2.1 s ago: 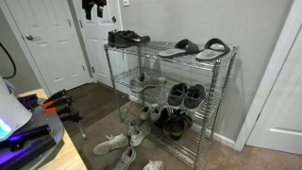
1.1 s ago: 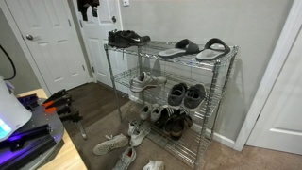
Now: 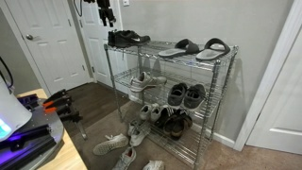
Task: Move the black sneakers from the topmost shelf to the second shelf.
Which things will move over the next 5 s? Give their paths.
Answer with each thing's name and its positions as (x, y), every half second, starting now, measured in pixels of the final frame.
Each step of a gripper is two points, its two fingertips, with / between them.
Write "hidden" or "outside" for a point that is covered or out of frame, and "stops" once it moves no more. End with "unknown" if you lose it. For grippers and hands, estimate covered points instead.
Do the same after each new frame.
pair of black sneakers: (127, 39) (127, 39) (127, 39) (127, 39) (127, 39) (127, 39) (126, 39) (120, 31) (114, 24) (107, 17) (89, 27)
gripper: (112, 27)/(106, 26) (111, 30)/(105, 30) (119, 28)/(113, 28) (126, 30)/(121, 31) (126, 36)/(121, 37) (125, 39)/(121, 39) (122, 40)/(121, 40) (119, 34)/(118, 34) (114, 24)/(113, 24) (102, 14)/(101, 15) (80, 21)/(79, 23)

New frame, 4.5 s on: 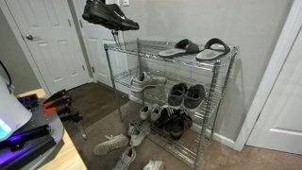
pair of black sneakers: (108, 17) (90, 26) (79, 34) (79, 38) (80, 41) (77, 55) (83, 64) (97, 69) (103, 66) (104, 67) (109, 70)
gripper: (103, 14)/(102, 15) (81, 21)/(80, 22) (76, 29)/(75, 30) (77, 32)/(75, 33) (77, 36)/(75, 37) (72, 52)/(70, 53) (81, 63)/(79, 64) (93, 70)/(92, 70) (98, 66)/(97, 65) (98, 66)/(98, 66) (103, 70)/(103, 70)

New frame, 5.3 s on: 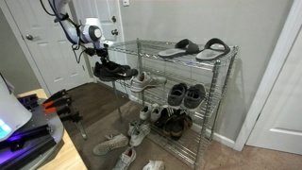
pair of black sneakers: (114, 72) (119, 70) (125, 69) (129, 68) (129, 68) (128, 68) (126, 68) (125, 68) (126, 68) (132, 68) (131, 71)
gripper: (108, 72)/(108, 71) (114, 74)/(113, 73) (119, 72)/(119, 71) (124, 70)/(123, 69) (124, 70)/(123, 69) (123, 70)/(122, 70) (123, 70)/(122, 70) (119, 70)/(118, 69) (120, 71)/(119, 70) (125, 70)/(124, 69) (125, 70)/(124, 69)

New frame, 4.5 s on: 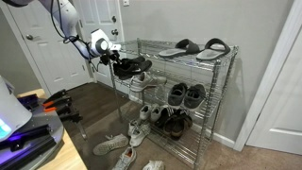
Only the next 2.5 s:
pair of black sneakers: (132, 68) (131, 71) (130, 74) stops
gripper: (125, 70)/(124, 69) (125, 70)/(124, 69) (125, 70)/(123, 67) (123, 70)/(120, 67) (120, 69)/(116, 66) (113, 71)/(110, 68)

